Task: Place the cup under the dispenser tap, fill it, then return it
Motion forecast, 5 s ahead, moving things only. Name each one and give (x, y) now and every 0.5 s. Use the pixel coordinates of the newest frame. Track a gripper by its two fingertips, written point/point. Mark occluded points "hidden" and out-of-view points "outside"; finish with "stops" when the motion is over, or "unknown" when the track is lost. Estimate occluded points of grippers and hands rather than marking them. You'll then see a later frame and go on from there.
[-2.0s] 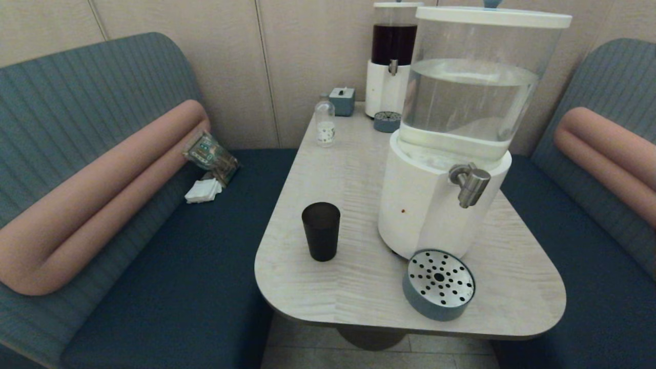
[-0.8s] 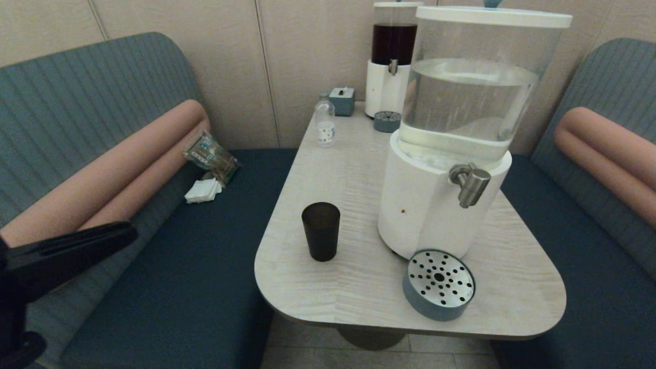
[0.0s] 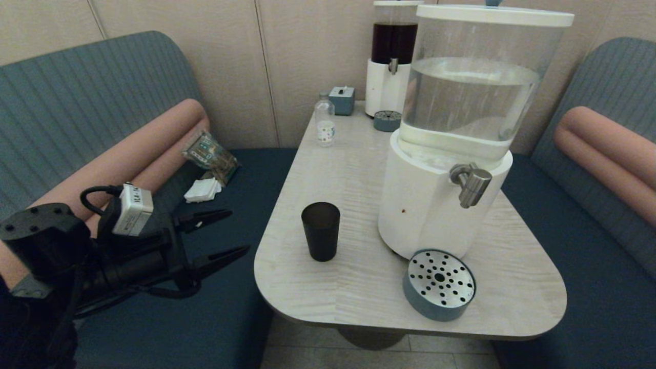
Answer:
black plastic cup: (322, 231) (322, 231) (322, 231) (322, 231) (322, 229) (319, 224) (320, 224) (313, 229) (349, 238) (396, 247) (415, 250)
robot's left gripper: (228, 210)/(245, 243) (250, 223)/(259, 259) (277, 223)/(286, 259) (296, 213)/(310, 244) (312, 210)/(327, 241) (315, 209)/(330, 235) (319, 213)/(329, 230) (312, 215)/(322, 234) (365, 234)/(377, 266) (398, 231)/(412, 261) (421, 228)/(437, 256)

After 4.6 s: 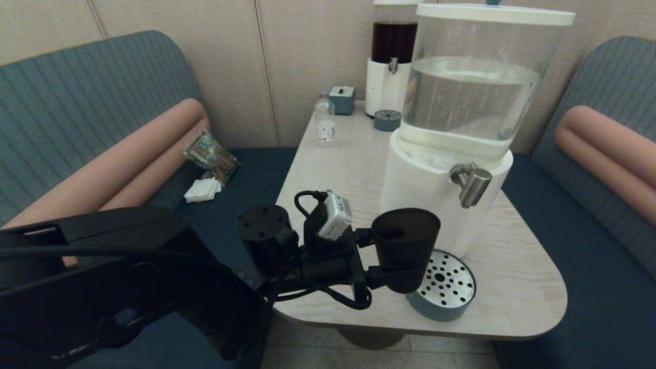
black plastic cup: (405, 249) (418, 250) (430, 251) (440, 253) (445, 255) (447, 255) (446, 255) (445, 257) stops
robot's left gripper: (401, 231)/(416, 260) (425, 228)/(442, 255) (431, 237)/(447, 263) (432, 238)/(448, 262) (433, 240)/(451, 267) (434, 239)/(459, 279) (432, 235)/(460, 279) (426, 241)/(455, 288) (412, 246)/(443, 299) (400, 267)/(423, 308) (416, 280)/(416, 281)

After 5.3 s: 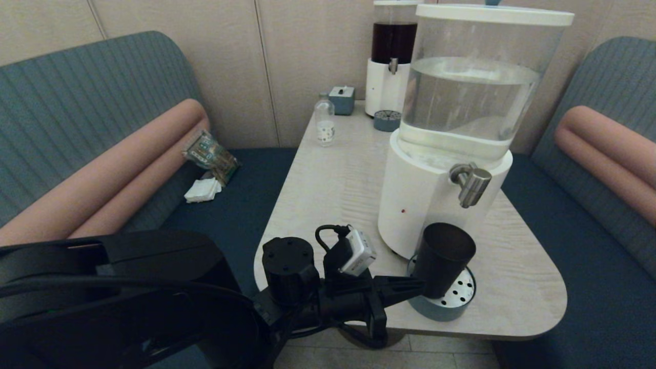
robot's left gripper: (421, 280)/(422, 281) (427, 285)/(427, 286) (433, 281)/(433, 282) (439, 278)/(439, 279) (439, 281)/(439, 282) (426, 266)/(427, 267) (237, 114)/(238, 114) outside outside outside outside

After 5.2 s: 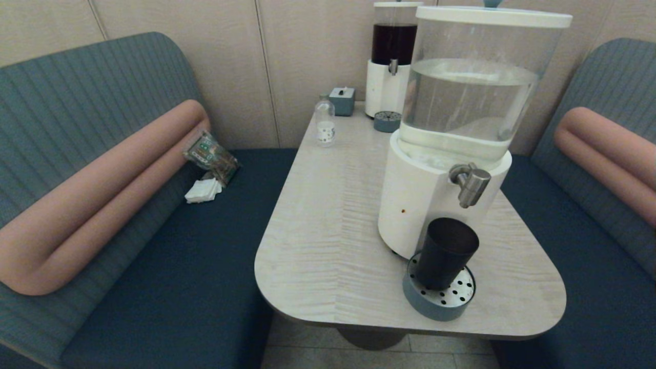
robot's right gripper: outside outside outside (655, 144)/(655, 144) (544, 164)/(545, 164) (526, 168)/(527, 169) (516, 175)/(517, 175) (504, 163)/(505, 162) (491, 167)/(492, 167) (480, 168)/(481, 168) (473, 166)/(474, 166)

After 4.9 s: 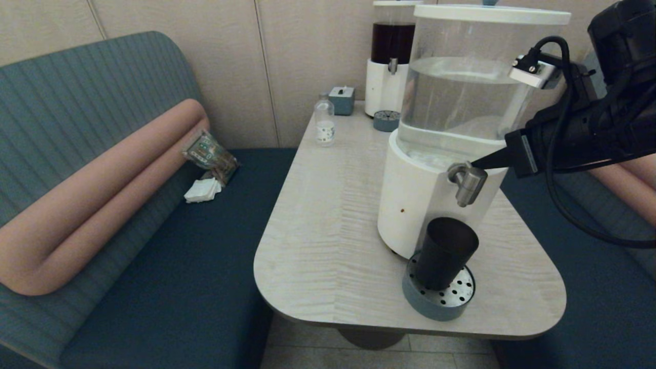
robot's right gripper: (474, 166)/(475, 166) (464, 165)/(465, 165) (462, 163)/(463, 162) (492, 150)/(493, 150) (577, 149)/(578, 149) outside outside outside outside outside outside

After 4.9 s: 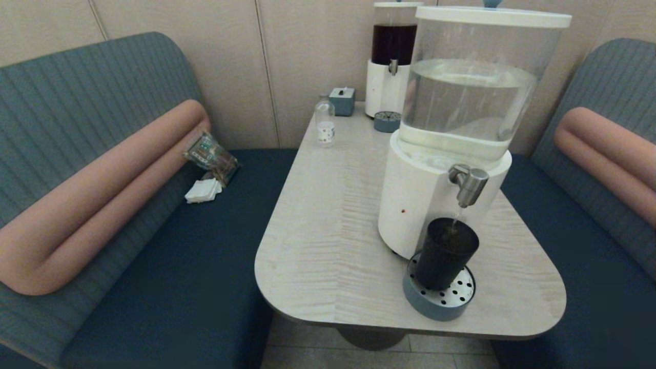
robot's left gripper: outside outside (104, 67)/(103, 66) (247, 172)/(247, 170) (355, 167)/(356, 166) (397, 199)/(398, 198) (422, 187)/(423, 186) (431, 175)/(432, 174) (439, 179)/(439, 178) (441, 173)/(442, 172) (443, 165)/(444, 165)

